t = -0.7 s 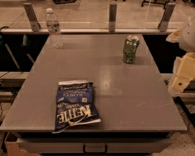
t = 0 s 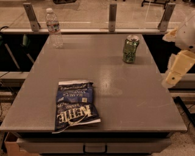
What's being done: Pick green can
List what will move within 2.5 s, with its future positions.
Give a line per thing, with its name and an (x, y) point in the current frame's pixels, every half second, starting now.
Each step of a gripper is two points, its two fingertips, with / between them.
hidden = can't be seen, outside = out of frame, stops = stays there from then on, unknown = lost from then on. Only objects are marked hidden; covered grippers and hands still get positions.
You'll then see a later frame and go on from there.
green can: (131, 49) (131, 49) (131, 49) (131, 49) (129, 47) (129, 42)
robot gripper: (165, 86)/(163, 38) (153, 71)/(156, 34) (140, 61)/(147, 31) (131, 58)/(137, 36) (125, 53)/(129, 42) (123, 45)/(127, 36)

